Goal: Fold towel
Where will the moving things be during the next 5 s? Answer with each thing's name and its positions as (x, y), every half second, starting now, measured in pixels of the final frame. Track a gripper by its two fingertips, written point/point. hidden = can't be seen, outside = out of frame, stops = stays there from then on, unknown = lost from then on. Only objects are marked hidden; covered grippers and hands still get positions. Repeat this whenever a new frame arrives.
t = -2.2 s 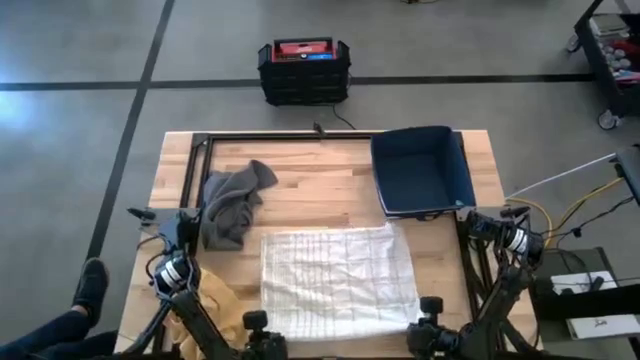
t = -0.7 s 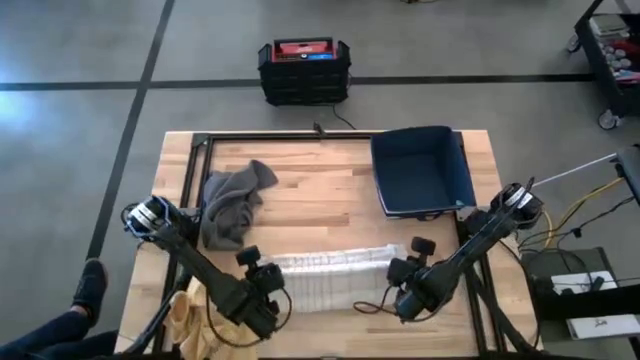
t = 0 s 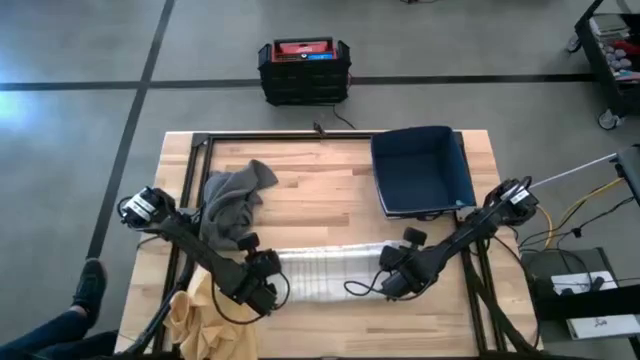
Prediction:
left gripper: (270, 260)/(267, 258) (270, 256)/(264, 252) (278, 267)/(271, 257) (275, 270)/(269, 260) (287, 282)/(284, 270) (290, 296)/(288, 288) (283, 298)/(281, 294) (281, 295)/(279, 288) (279, 290)/(278, 280) (282, 288)/(281, 278) (285, 287)/(283, 276)
right gripper: (390, 256)/(393, 253) (391, 252)/(395, 248) (375, 265)/(379, 257) (369, 278)/(369, 268) (357, 288)/(357, 276) (357, 295)/(357, 283) (371, 297)/(369, 285) (369, 280)/(368, 269) (365, 260)/(366, 250) (390, 269)/(391, 258) (406, 279)/(408, 268)

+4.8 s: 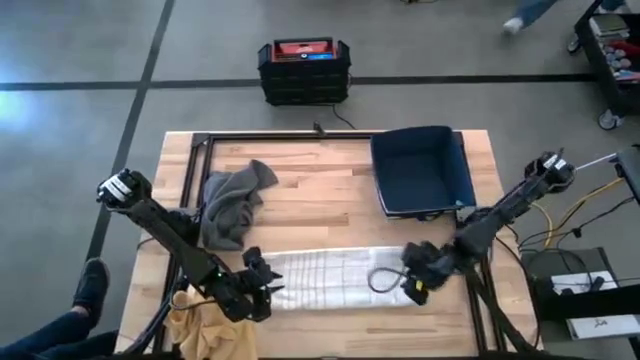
white checked towel: (336, 278) (336, 278) (337, 278) (337, 278) (348, 278) (364, 278) (363, 277) (356, 278) (343, 279) (331, 280) (325, 282)
left gripper: (284, 287)/(283, 276) (286, 286)/(283, 276) (289, 286)/(286, 276) (291, 286)/(289, 276) (325, 287)/(323, 277) (362, 286)/(359, 275) (338, 294)/(335, 284) (324, 297)/(322, 287) (318, 296)/(316, 286) (307, 296)/(305, 286) (285, 297)/(283, 287)
right gripper: (405, 275)/(406, 263) (408, 285)/(412, 275) (399, 284)/(402, 276) (391, 283)/(392, 278) (400, 280)/(400, 275) (408, 279)/(408, 275) (401, 280)/(401, 276) (380, 281)/(380, 278) (350, 283)/(350, 279) (324, 285)/(324, 281) (315, 286)/(315, 282)

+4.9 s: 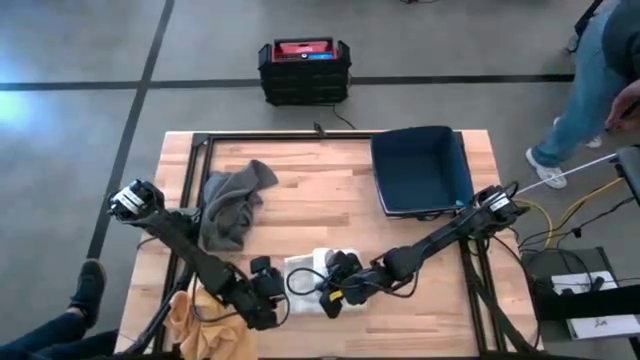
white checked towel: (325, 282) (324, 280) (322, 281) (320, 283) (319, 283) (318, 284) (320, 284) (328, 280) (339, 279) (369, 274) (393, 268)
left gripper: (285, 298)/(283, 288) (284, 293)/(282, 284) (282, 295)/(280, 285) (280, 297)/(278, 287) (282, 300)/(279, 290) (291, 308)/(288, 298) (303, 295)/(301, 285) (288, 293)/(287, 283) (293, 295)/(292, 286) stops
right gripper: (316, 287)/(316, 283) (310, 282)/(310, 278) (307, 285)/(308, 280) (305, 288)/(305, 282) (328, 287)/(329, 276) (335, 303)/(335, 291) (323, 306)/(322, 292) (338, 296)/(338, 288) (322, 288)/(322, 282) (347, 285)/(347, 280) (378, 283)/(379, 279)

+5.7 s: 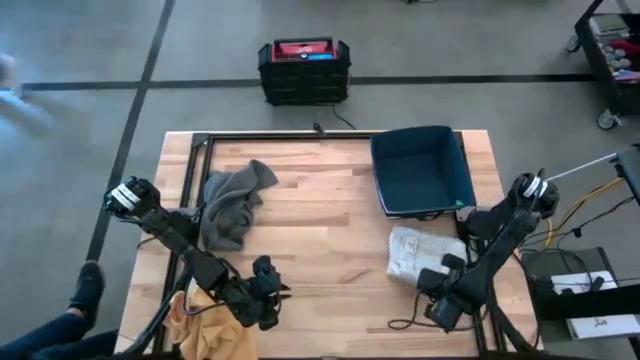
white checked towel: (427, 259) (424, 248) (421, 237) stops
yellow towel: (211, 320) (211, 320) (211, 320) (211, 320) (212, 321) (245, 306) (272, 293) (280, 287) (282, 282) (283, 279) (284, 277)
left gripper: (291, 296)/(290, 288) (282, 294)/(278, 285) (273, 292)/(266, 282) (248, 301)/(237, 296) (241, 309)/(235, 306) (276, 279)/(273, 277) (300, 261)/(298, 258) (296, 257)/(291, 252) (283, 264)/(275, 257) (272, 275)/(264, 266) (267, 273)/(260, 265)
right gripper: (421, 281)/(424, 277) (401, 290)/(402, 285) (380, 298)/(379, 293) (355, 302)/(356, 290) (349, 302)/(351, 287) (332, 291)/(332, 275) (322, 276)/(322, 258) (328, 267)/(329, 252) (336, 267)/(338, 256) (341, 269)/(343, 260) (341, 269)/(343, 261)

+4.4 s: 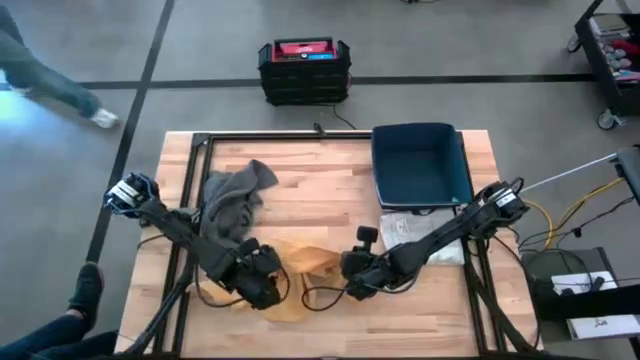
yellow towel: (283, 279) (284, 278) (284, 276) (286, 275) (293, 275) (299, 271) (302, 266) (298, 264) stops
left gripper: (273, 275)/(265, 266) (268, 273)/(261, 265) (263, 271)/(257, 265) (259, 269)/(254, 264) (256, 267)/(252, 263) (252, 263)/(248, 259) (256, 268)/(251, 262) (282, 296)/(274, 285) (296, 297)/(288, 288) (302, 294)/(296, 286) (304, 295)/(298, 288)
right gripper: (341, 269)/(343, 260) (341, 269)/(343, 261) (340, 270)/(342, 261) (342, 270)/(344, 262) (351, 269)/(353, 263) (353, 261)/(354, 255) (348, 256)/(350, 248) (342, 272)/(342, 262) stops

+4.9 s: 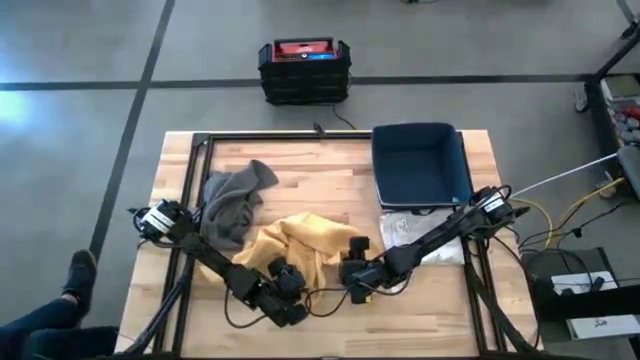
yellow towel: (296, 259) (300, 264) (304, 270) (305, 273) (306, 275) (306, 278) (306, 280) (310, 282) (316, 284) (321, 286) (326, 287)
left gripper: (305, 293)/(299, 286) (299, 301)/(294, 295) (293, 309)/(288, 303) (288, 313)/(283, 308) (282, 316)/(279, 311) (278, 318)/(275, 314) (276, 320)/(273, 316) (275, 320)/(272, 316) (276, 310)/(271, 303) (276, 296)/(271, 288) (277, 286)/(270, 275)
right gripper: (340, 271)/(341, 261) (339, 271)/(340, 262) (338, 272)/(339, 263) (336, 275)/(337, 265) (334, 278)/(335, 268) (341, 285)/(343, 276) (363, 296)/(364, 290) (381, 298)/(382, 291) (372, 289)/(373, 281) (356, 278)/(358, 270) (344, 269)/(346, 260)

